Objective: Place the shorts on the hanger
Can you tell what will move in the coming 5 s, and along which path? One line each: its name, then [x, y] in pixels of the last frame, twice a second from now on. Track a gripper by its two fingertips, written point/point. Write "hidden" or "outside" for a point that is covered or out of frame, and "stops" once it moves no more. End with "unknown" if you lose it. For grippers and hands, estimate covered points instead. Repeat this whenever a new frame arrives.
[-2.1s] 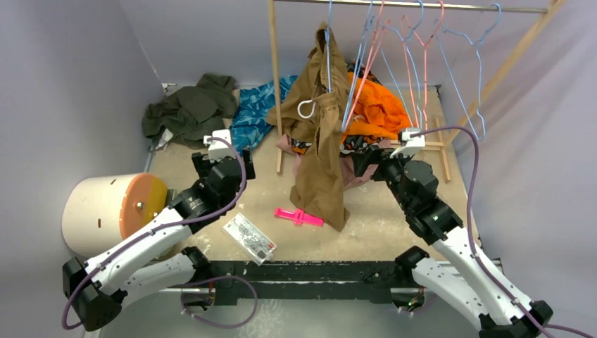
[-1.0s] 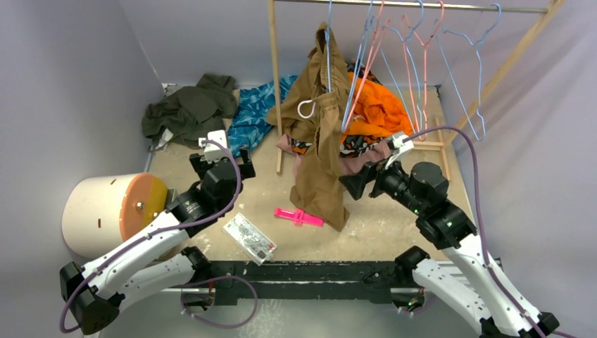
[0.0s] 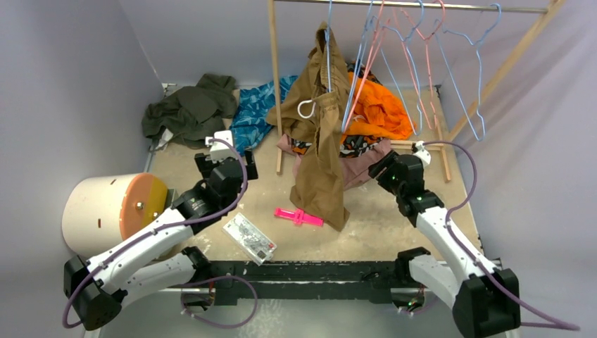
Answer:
pink shorts: [338, 162] [338, 162] [338, 161] [342, 162] [345, 170] [346, 174] [346, 174] [346, 174] [344, 175] [340, 174] [339, 173]
wooden clothes rack: [409, 73] [409, 73] [409, 73] [413, 79] [420, 91] [422, 93] [422, 93] [422, 93] [417, 96] [409, 95] [404, 88]
brown shorts: [316, 129] [316, 129] [316, 129] [321, 134] [327, 145] [327, 148] [327, 148] [327, 148] [324, 148] [320, 147] [319, 145]
orange shorts: [373, 110] [373, 110] [373, 110] [377, 115] [383, 125] [383, 129] [383, 129] [383, 129] [380, 129] [376, 128] [373, 125]
black, orange and white patterned shorts: [343, 129] [343, 129] [343, 128] [346, 130] [352, 138] [352, 142] [352, 142] [352, 142] [351, 143] [348, 143] [347, 140]
robot's left gripper: [216, 162]/[248, 158] [219, 163]/[250, 160] [219, 163]/[250, 160] [217, 162]/[248, 160] [224, 161]/[255, 160] [246, 154]/[274, 153] [253, 115]/[280, 117] [262, 95]/[286, 99] [278, 96]/[280, 97] [266, 97]/[269, 97] [259, 96]/[263, 95]
robot's right gripper: [370, 167]/[383, 177] [367, 170]/[376, 180] [369, 171]/[369, 171] [387, 159]/[387, 159] [389, 168]/[389, 168] [384, 167]/[384, 167] [382, 168]/[382, 168] [379, 168]/[379, 168] [378, 168]/[378, 168] [375, 167]/[375, 167] [367, 164]/[367, 164]

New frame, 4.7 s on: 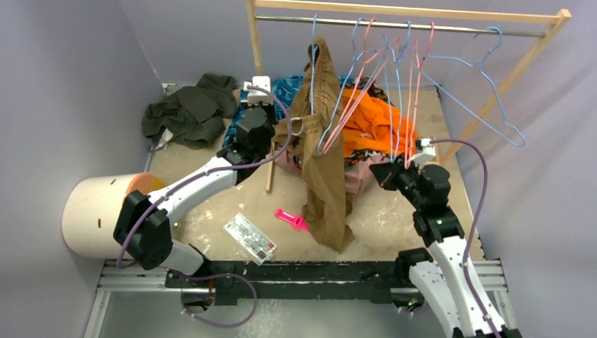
pink shorts: [339, 173] [339, 174] [341, 179] [349, 192] [356, 202] [352, 225] [341, 247] [341, 236] [344, 238] stops
brown shorts: [319, 146] [318, 145] [317, 146] [314, 153] [313, 158] [307, 161] [299, 163] stops
orange shorts: [374, 126] [372, 123] [371, 124] [371, 131] [369, 132] [366, 143] [364, 161] stops
black, orange and white patterned shorts: [347, 141] [347, 139] [347, 141] [348, 149] [351, 155] [347, 175] [338, 199] stops
robot's right gripper: [370, 165]/[370, 165] [364, 167]/[364, 167] [361, 181]/[361, 181] [359, 191]/[359, 191] [366, 183]/[366, 183] [381, 206]/[381, 206] [355, 191]/[355, 189] [354, 174]/[367, 165] [357, 177]/[375, 176] [353, 180]/[367, 190] [368, 159]/[379, 176]

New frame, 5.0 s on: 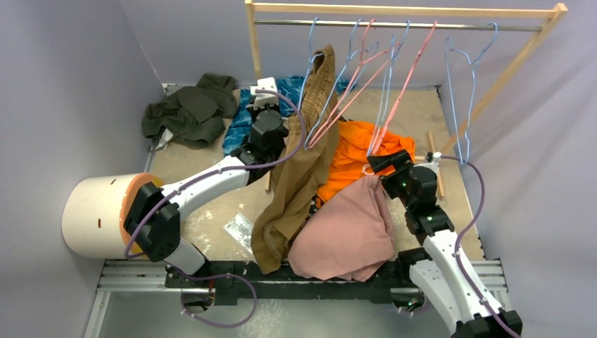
pink shorts: [346, 234] [346, 234] [346, 234] [348, 230] [350, 222] stops
wooden clothes rack: [403, 90] [403, 90] [404, 89] [410, 82] [411, 64] [414, 50] stops
brown shorts: [299, 164] [299, 164] [299, 164] [303, 158] [309, 142] [312, 133] stops
orange shorts: [363, 162] [363, 162] [363, 162] [367, 154] [370, 142] [369, 136] stops
black, orange and white patterned shorts: [336, 202] [336, 202] [336, 202] [339, 194] [345, 181] [349, 174] stops
robot's left gripper: [258, 101]/[263, 100] [259, 101]/[263, 100] [260, 100]/[265, 100] [268, 93]/[273, 92] [276, 81]/[281, 80] [282, 73]/[286, 72] [283, 73]/[287, 72] [276, 107]/[293, 107] [250, 102]/[273, 100] [229, 118]/[255, 114] [223, 150]/[248, 149]
robot's right gripper: [369, 158]/[380, 176] [388, 157]/[396, 177] [391, 158]/[399, 178] [391, 153]/[396, 165] [393, 136]/[398, 146] [389, 122]/[394, 132] [383, 116]/[394, 132] [386, 123]/[399, 140] [389, 137]/[405, 153] [383, 154]/[401, 165] [339, 171]/[357, 173]

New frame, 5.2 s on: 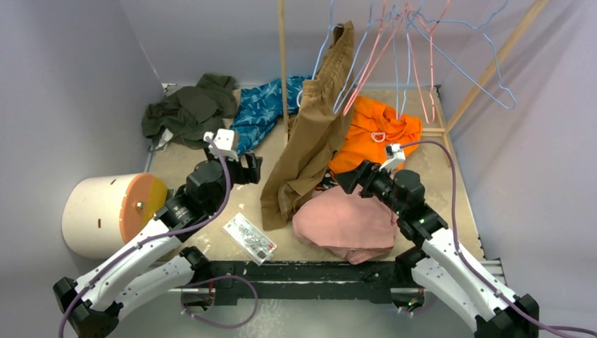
pink shorts: [350, 218] [350, 218] [350, 218] [350, 218] [348, 215] [335, 202] [301, 199] [289, 208] [290, 214] stops
robot's left gripper: [236, 153]/[260, 157] [260, 119]/[284, 128] [254, 131]/[277, 140] [229, 163]/[252, 169] [224, 164]/[248, 168] [212, 162]/[237, 164] [195, 162]/[221, 159] [188, 163]/[214, 158] [194, 163]/[220, 159] stops
robot's right gripper: [335, 175]/[352, 175] [334, 164]/[354, 161] [330, 196]/[348, 194] [301, 224]/[322, 215] [314, 230]/[315, 230] [344, 125]/[344, 125] [306, 110]/[306, 110] [325, 147]/[325, 147] [344, 162]/[371, 160] [274, 191]/[298, 172] [292, 196]/[297, 194]

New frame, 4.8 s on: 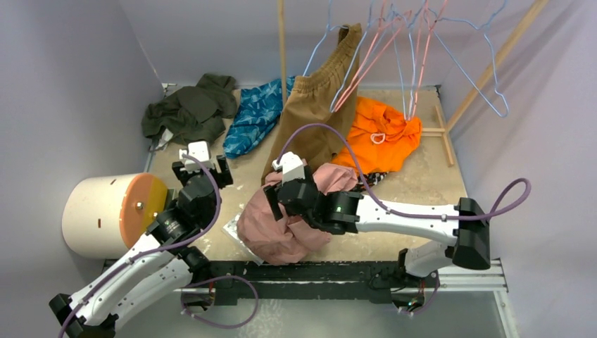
pink shorts: [288, 214] [288, 214] [288, 214] [288, 214] [288, 215] [324, 206] [326, 205] [329, 201] [329, 201] [317, 206] [321, 215]
robot's left gripper: [195, 163]/[221, 160] [196, 163]/[221, 160] [198, 163]/[223, 160] [198, 163]/[223, 160] [198, 164]/[223, 162] [198, 164]/[223, 162] [200, 164]/[224, 162] [200, 165]/[224, 163] [198, 164]/[222, 162] [197, 160]/[221, 158] [238, 166]/[257, 180]
robot's right gripper: [273, 201]/[296, 188] [331, 187]/[331, 187] [328, 170]/[348, 168] [287, 189]/[304, 178] [296, 187]/[300, 184] [348, 163]/[348, 163] [325, 165]/[337, 157] [267, 222]/[278, 207] [292, 215]/[297, 209] [298, 176]/[298, 176] [314, 174]/[314, 174]

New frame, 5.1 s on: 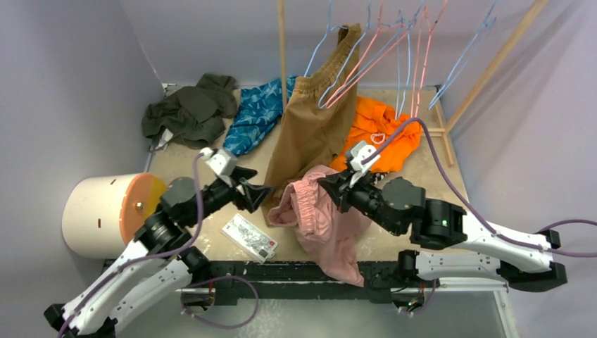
pink shorts: [324, 218] [326, 218] [326, 218] [329, 218] [315, 214] [279, 205] [270, 202] [268, 186] [282, 176] [304, 196] [304, 197]
brown shorts: [312, 124] [312, 124] [312, 124] [312, 124] [312, 121] [312, 113] [310, 108] stops
robot's left gripper: [258, 172]/[273, 186] [277, 192]/[288, 204] [270, 199]/[283, 212] [274, 206]/[286, 214] [272, 196]/[273, 197] [214, 128]/[216, 128] [213, 118]/[214, 118] [207, 111]/[209, 111] [197, 114]/[198, 114] [245, 167]/[246, 166] [245, 161]/[246, 160]
robot's right gripper: [319, 177]/[319, 177] [325, 175]/[325, 175] [327, 174]/[327, 174] [331, 171]/[331, 171] [326, 176]/[330, 172] [296, 188]/[319, 170] [242, 223]/[259, 202] [255, 204]/[255, 204] [324, 134]/[324, 134] [318, 172]/[334, 168] [288, 202]/[298, 192]

